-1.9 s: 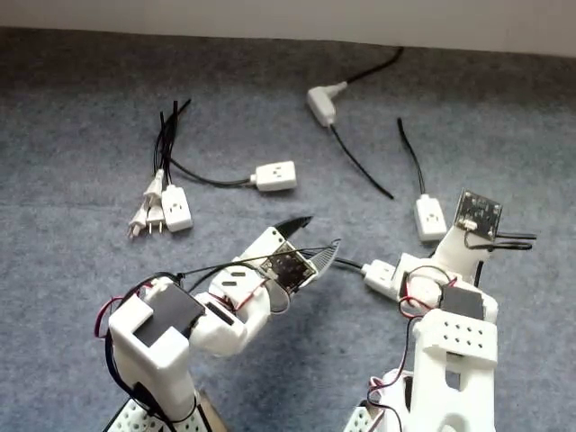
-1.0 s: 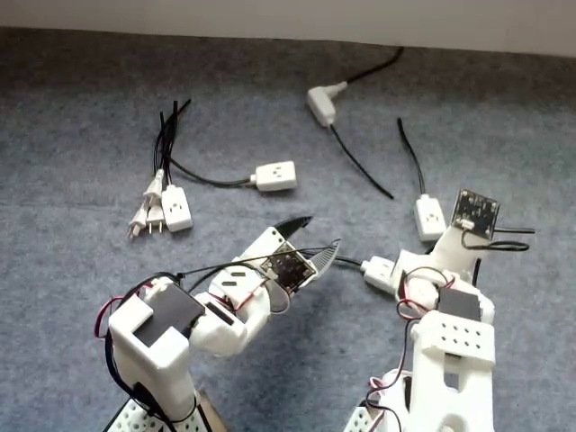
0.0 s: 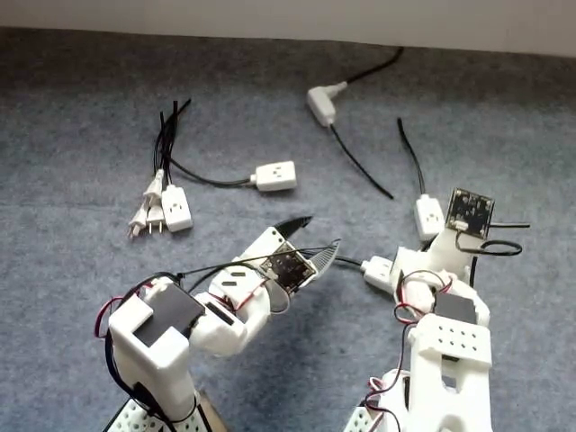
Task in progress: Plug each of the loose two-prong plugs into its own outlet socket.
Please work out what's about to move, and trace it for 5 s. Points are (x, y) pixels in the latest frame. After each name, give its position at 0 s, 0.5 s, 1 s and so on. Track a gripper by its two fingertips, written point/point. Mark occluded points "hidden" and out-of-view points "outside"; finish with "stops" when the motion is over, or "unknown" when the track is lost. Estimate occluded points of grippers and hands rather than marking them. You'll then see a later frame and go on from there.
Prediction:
white two-prong plug with black cord: (408, 275) (411, 279) (409, 276) (406, 271) (402, 263) (404, 253) (409, 255) (410, 252) (410, 242) (410, 232) (416, 224)
left gripper: (312, 217)/(340, 239) (312, 217)/(340, 239) (312, 217)/(340, 239) (312, 217)/(340, 239) (313, 215)/(341, 238) (315, 213)/(343, 236) (315, 213)/(343, 236) (318, 215)/(345, 238) (331, 225)/(357, 250) (344, 235)/(368, 262) (361, 248)/(381, 275)
right gripper: (400, 267)/(415, 279) (403, 270)/(419, 282) (401, 267)/(418, 278) (398, 260)/(415, 268) (394, 249)/(412, 257) (396, 239)/(415, 244) (401, 240)/(420, 246) (402, 238)/(421, 243) (401, 229)/(422, 234) (400, 221)/(422, 226) (405, 214)/(427, 219)

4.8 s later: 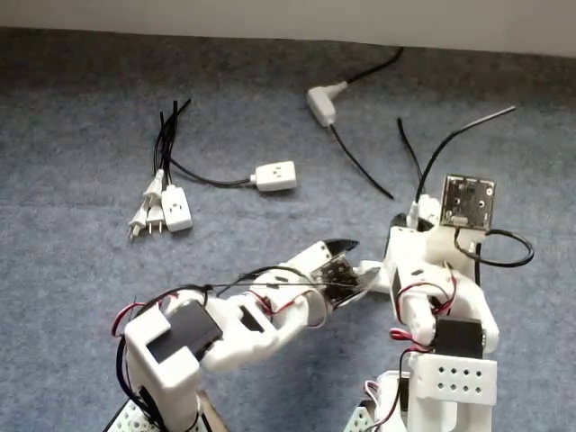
white outlet socket with black cord: (377, 276) (377, 276) (377, 276) (386, 262) (397, 237) (400, 229) (401, 232) stops
white two-prong plug with black cord: (411, 225) (422, 222) (432, 220) (439, 220) (446, 217) (443, 212) (432, 208) (427, 198) (417, 199) (414, 201) (415, 206)
left gripper: (359, 242)/(381, 269) (363, 257)/(380, 283) (367, 272)/(380, 297) (377, 267)/(390, 291) (391, 246)/(404, 268) (369, 232)/(383, 253) (324, 223)/(339, 243) (317, 221)/(327, 232) (318, 220)/(325, 227) stops
right gripper: (400, 215)/(423, 220) (412, 212)/(434, 217) (423, 208)/(444, 214) (430, 208)/(450, 214) (437, 205)/(458, 212) (435, 201)/(455, 208) (424, 198)/(444, 204) (417, 188)/(437, 193) (409, 190)/(427, 194) (406, 191)/(424, 194) (407, 195)/(425, 198)

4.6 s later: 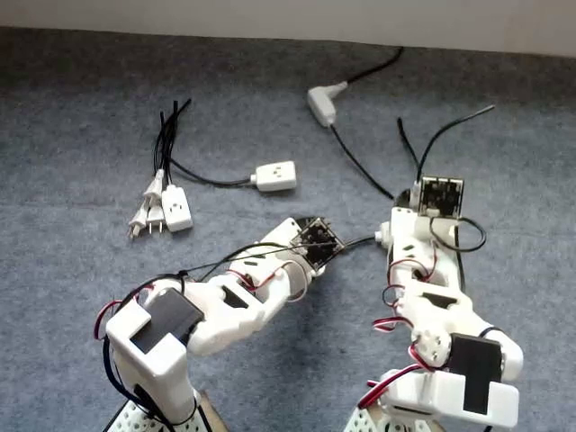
white outlet socket with black cord: (401, 233) (401, 236) (400, 239) (400, 242) (400, 242) (400, 241) (400, 242) (402, 247) (403, 246) (405, 246) (413, 249)
white two-prong plug with black cord: (414, 202) (415, 207) (416, 213) (417, 219) (418, 219) (420, 220) (422, 223) (425, 235) (425, 230) (426, 230) (442, 239)
right gripper: (406, 191)/(424, 194) (408, 196)/(425, 199) (410, 200)/(426, 204) (411, 205)/(428, 209) (412, 207)/(429, 210) (413, 208)/(430, 212) (415, 211)/(432, 215) (419, 220)/(436, 224) (418, 217)/(435, 220) (418, 218)/(437, 220) (435, 224)/(466, 230)

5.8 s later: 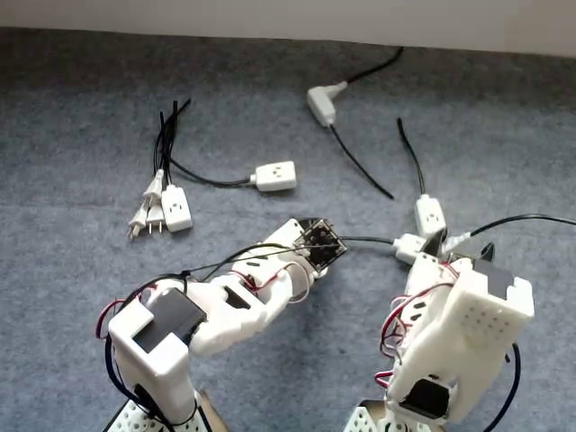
right gripper: (446, 228)/(492, 243) (446, 221)/(493, 237) (446, 215)/(495, 231) (447, 215)/(493, 233) (447, 219)/(489, 239) (447, 222)/(486, 243) (445, 227)/(481, 248) (442, 232)/(471, 252) (442, 233)/(462, 250) (443, 230)/(459, 244) (442, 228)/(456, 240)

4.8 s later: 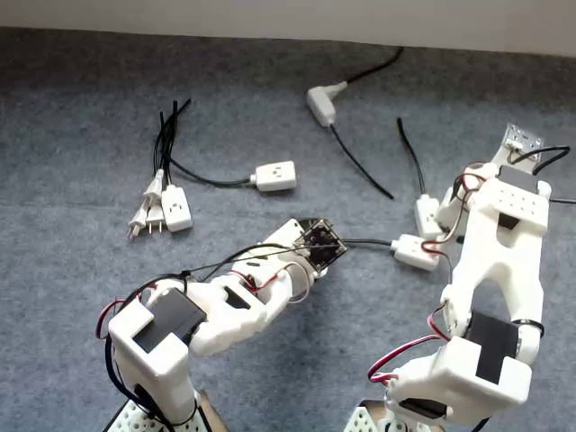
white outlet socket with black cord: (415, 251) (415, 251) (415, 251) (410, 254) (402, 257) stops
white two-prong plug with black cord: (446, 238) (446, 236) (445, 237) (436, 239) (429, 243) (428, 251) (428, 253) (422, 247) stops
left gripper: (322, 221)/(328, 228) (322, 221)/(328, 228) (322, 221)/(328, 228) (322, 221)/(328, 228) (322, 221)/(328, 228) (322, 221)/(328, 228) (322, 221)/(328, 228) (322, 221)/(328, 228) (322, 221)/(328, 228) (281, 192)/(288, 196) (230, 154)/(238, 156)
right gripper: (442, 228)/(457, 240) (442, 228)/(455, 239) (439, 229)/(453, 242) (430, 232)/(445, 245) (422, 235)/(436, 247) (419, 243)/(433, 257) (419, 246)/(433, 259) (407, 247)/(420, 264) (405, 247)/(418, 268) (411, 247)/(421, 271) (419, 248)/(426, 274)

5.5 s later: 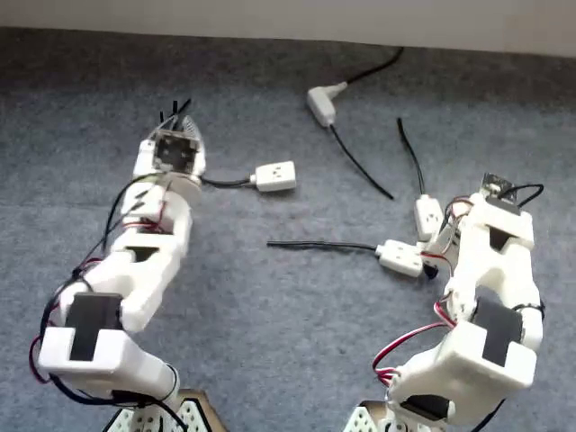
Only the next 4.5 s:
white two-prong plug with black cord: hidden hidden (142, 203) (142, 203) (146, 204) (144, 203) hidden hidden (210, 164) (264, 176)
left gripper: (178, 117)/(187, 116) (138, 155)/(157, 154) (97, 193)/(126, 192) (120, 198)/(154, 198) (127, 203)/(160, 203) (131, 199)/(157, 201) (122, 184)/(139, 186) (122, 163)/(140, 164) (203, 165)/(220, 165) (256, 175)/(272, 179)

